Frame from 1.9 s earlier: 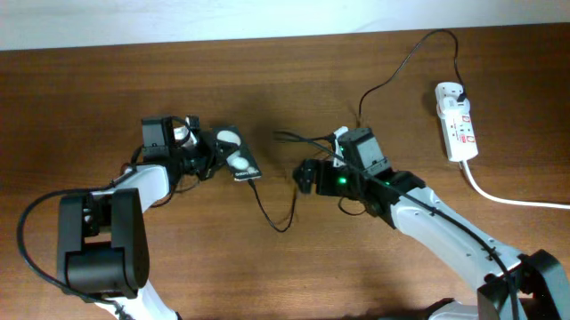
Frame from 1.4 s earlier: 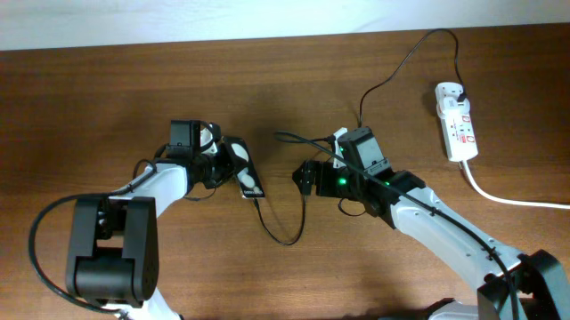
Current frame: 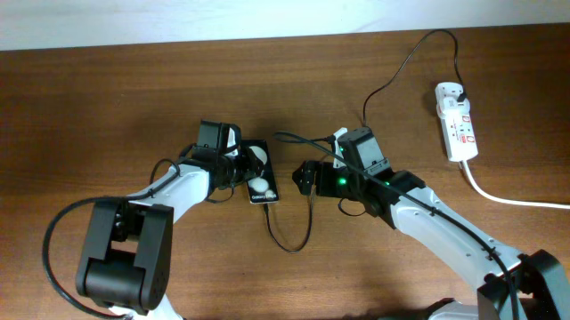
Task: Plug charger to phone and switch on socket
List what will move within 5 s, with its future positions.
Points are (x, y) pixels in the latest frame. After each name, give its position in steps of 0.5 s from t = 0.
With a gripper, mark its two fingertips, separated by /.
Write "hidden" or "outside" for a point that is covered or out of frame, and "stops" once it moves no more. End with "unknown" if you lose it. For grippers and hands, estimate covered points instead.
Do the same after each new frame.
robot's left gripper: (251, 170)/(262, 165) (249, 169)/(266, 162) (245, 167)/(268, 157) (244, 166)/(266, 157) (250, 166)/(272, 157) (217, 164)/(244, 146) stops
robot's right gripper: (294, 176)/(329, 179) (294, 176)/(329, 179) (294, 176)/(329, 179) (294, 176)/(329, 179) (294, 176)/(329, 179) (294, 176)/(329, 179) (294, 174)/(328, 177) (365, 107)/(404, 125) (450, 127)/(481, 156) (471, 120)/(501, 148) (469, 117)/(497, 144)

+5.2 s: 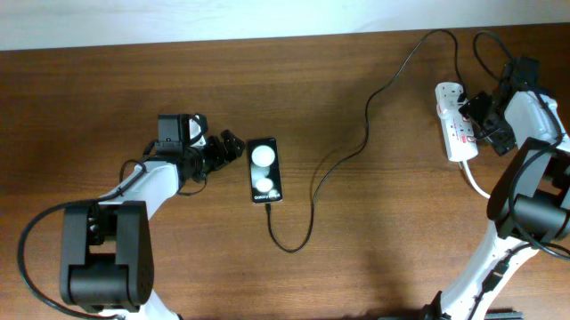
robot's left gripper: (217, 163)/(244, 146) (217, 163)/(244, 146) (217, 163)/(244, 146) (217, 163)/(244, 146) (217, 163)/(244, 146) (217, 163)/(244, 146) (217, 163)/(244, 146) (217, 163)/(244, 146) (210, 155)/(238, 138) (187, 167)/(225, 159) (187, 192)/(226, 193)
robot's right gripper: (467, 117)/(494, 146) (474, 118)/(501, 145) (467, 118)/(494, 147) (466, 118)/(493, 146) (451, 125)/(480, 152) stops

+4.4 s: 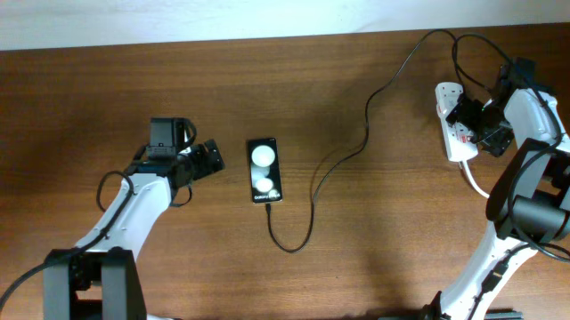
robot's left gripper: (182, 171)/(218, 156) (189, 187)/(228, 187) (182, 227)/(221, 227) (163, 207)/(208, 208) (157, 203)/(204, 205) stops
robot's right gripper: (450, 125)/(482, 148) (450, 125)/(482, 148) (450, 125)/(482, 148) (450, 125)/(482, 148) (450, 125)/(482, 148) (450, 125)/(482, 148) (450, 125)/(482, 148) (450, 125)/(482, 148) (450, 125)/(482, 148) (442, 94)/(480, 114) (461, 66)/(504, 90)

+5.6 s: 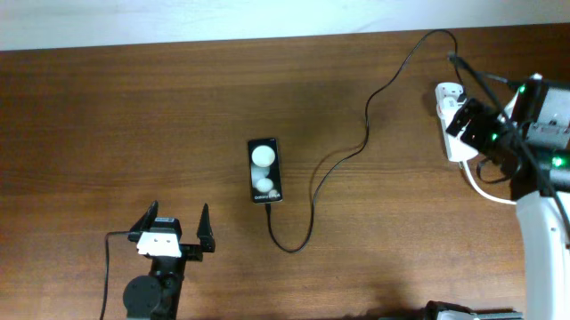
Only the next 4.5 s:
robot's right gripper: (457, 114)/(501, 138) (454, 133)/(498, 157) (409, 166)/(450, 179) (397, 206)/(436, 216) (399, 206)/(438, 215) (409, 188)/(450, 195) (404, 188)/(446, 191) stops

